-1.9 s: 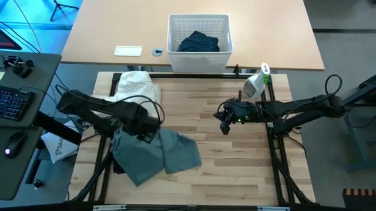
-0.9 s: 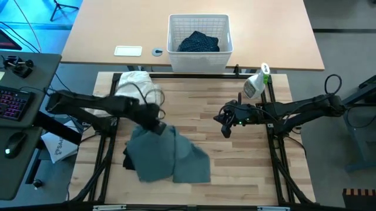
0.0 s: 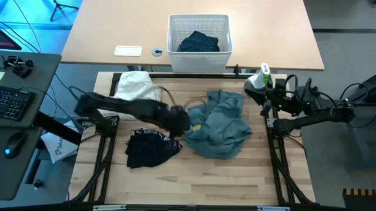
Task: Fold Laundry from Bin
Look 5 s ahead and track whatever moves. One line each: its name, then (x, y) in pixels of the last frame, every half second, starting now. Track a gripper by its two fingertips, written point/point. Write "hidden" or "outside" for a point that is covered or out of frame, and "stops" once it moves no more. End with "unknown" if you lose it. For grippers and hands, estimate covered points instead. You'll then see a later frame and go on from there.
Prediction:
teal trousers: (219, 127) (217, 127) (217, 127) (216, 127) (216, 128) (216, 115) (214, 108) (204, 122) (200, 123) (199, 123) (204, 121)
robot's left gripper: (186, 129)/(185, 132) (204, 126)/(203, 133) (179, 118)/(181, 123) (187, 107)/(192, 110) (194, 122)/(198, 124) (203, 116)/(203, 116) (200, 81)/(200, 81) (177, 137)/(177, 139) (172, 129)/(173, 132) (186, 121)/(191, 123) (206, 127)/(207, 129)
robot's right gripper: (244, 90)/(244, 90) (237, 101)/(237, 101) (247, 97)/(247, 97) (242, 102)/(242, 102) (239, 104)/(239, 104) (239, 100)/(239, 100) (240, 93)/(240, 93) (239, 95)/(239, 95) (231, 101)/(231, 100) (228, 108)/(228, 107) (228, 106)/(228, 106)

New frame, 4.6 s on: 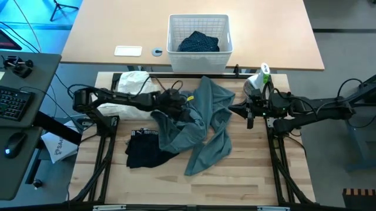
teal trousers: (199, 123) (205, 121) (211, 120) (208, 122) (209, 129) (210, 130) (213, 129) (219, 128) (224, 127) stops
robot's left gripper: (190, 122)/(194, 123) (213, 126)/(213, 128) (216, 92)/(216, 92) (209, 78)/(209, 78) (220, 100)/(220, 100) (223, 98)/(224, 101) (191, 102)/(192, 108) (178, 125)/(177, 134) (204, 134)/(200, 142) (205, 139)/(199, 145) (208, 151)/(202, 156)
robot's right gripper: (228, 108)/(228, 108) (228, 106)/(228, 106) (251, 91)/(251, 90) (247, 92)/(247, 91) (225, 103)/(227, 93) (217, 106)/(218, 98) (236, 101)/(236, 101) (255, 95)/(255, 95) (254, 96)/(254, 96) (251, 98)/(251, 98) (248, 101)/(248, 101)

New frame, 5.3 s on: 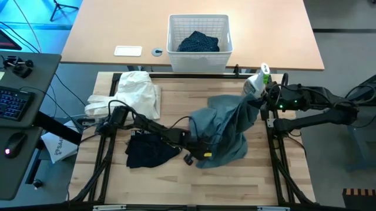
teal trousers: (225, 129) (226, 121) (218, 109) (208, 98) (199, 94) (190, 124) (213, 91) (208, 105) (201, 116) (197, 118) (197, 118)
robot's left gripper: (207, 152)/(205, 155) (202, 121)/(202, 121) (151, 69)/(151, 69) (151, 37)/(151, 37) (161, 62)/(161, 62) (164, 64)/(164, 64) (191, 32)/(191, 32) (173, 91)/(173, 91) (161, 91)/(160, 94) (162, 104)/(161, 108) (159, 127)/(159, 129)
robot's right gripper: (248, 102)/(248, 102) (250, 95)/(250, 95) (312, 91)/(312, 91) (247, 46)/(247, 46) (233, 83)/(233, 83) (220, 93)/(220, 93) (248, 51)/(248, 51) (212, 131)/(212, 131) (201, 141)/(201, 141) (199, 149)/(199, 149) (197, 146)/(197, 146)

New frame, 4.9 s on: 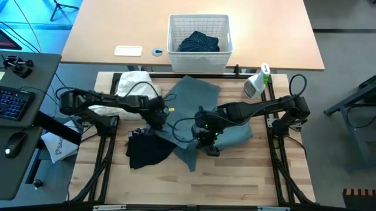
teal trousers: (196, 118) (198, 118) (198, 118) (197, 118) (194, 117) (181, 114) (177, 115) (173, 120) (169, 124) (173, 119) (179, 113)
robot's left gripper: (162, 128)/(161, 130) (169, 118)/(169, 119) (185, 108)/(183, 116) (187, 118)/(186, 121) (168, 95)/(168, 95) (150, 78)/(150, 78) (138, 74)/(138, 74) (129, 83)/(129, 83) (124, 89)/(124, 89) (125, 86)/(125, 86) (122, 88)/(122, 88)
robot's right gripper: (198, 148)/(198, 148) (190, 129)/(190, 129) (187, 119)/(187, 119) (186, 119)/(186, 119) (207, 96)/(209, 92) (221, 116)/(224, 112) (243, 123)/(245, 123) (218, 109)/(219, 109) (198, 109)/(204, 105) (200, 100)/(201, 99) (232, 51)/(232, 51)

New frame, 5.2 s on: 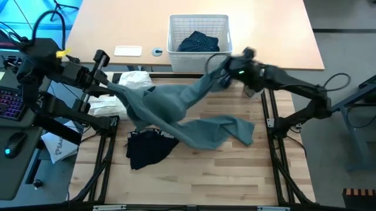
teal trousers: (182, 111) (172, 118) (169, 121) (168, 115) (176, 94) (201, 72) (189, 112) (178, 134) (177, 134) (174, 131) (171, 124)
robot's left gripper: (123, 91)/(123, 91) (127, 91)/(127, 91) (125, 90)/(125, 90) (127, 86)/(127, 86) (147, 60)/(147, 60) (157, 29)/(157, 29) (129, 97)/(129, 97) (142, 137)/(142, 137) (144, 182)/(144, 182) (129, 162)/(129, 162) (127, 152)/(127, 152)
robot's right gripper: (225, 61)/(226, 60) (214, 93)/(218, 89) (225, 143)/(222, 136) (219, 147)/(218, 144) (242, 114)/(242, 113) (275, 60)/(275, 60) (256, 153)/(256, 153) (240, 128)/(240, 128) (249, 131)/(249, 131) (217, 84)/(217, 84) (234, 84)/(234, 84)

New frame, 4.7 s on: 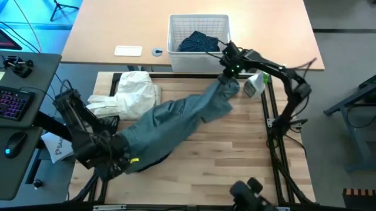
teal trousers: (168, 127) (173, 123) (179, 114) (177, 114) (173, 115) (172, 116) (171, 117) (175, 125) (187, 132) (189, 133) (190, 133)
robot's left gripper: (123, 150)/(123, 150) (125, 144)/(125, 144) (127, 133)/(127, 133) (130, 128)/(130, 128) (111, 135)/(111, 135) (110, 139)/(117, 141) (134, 135)/(140, 137) (140, 135)/(146, 138) (140, 126)/(143, 131) (141, 119)/(144, 124) (137, 125)/(140, 131)
robot's right gripper: (225, 76)/(225, 76) (233, 77)/(233, 77) (221, 56)/(222, 55) (220, 59)/(225, 55) (207, 69)/(211, 64) (199, 85)/(200, 80) (192, 98)/(194, 94) (206, 108)/(206, 108) (213, 135)/(213, 135) (186, 116)/(190, 112) (194, 125)/(195, 123)

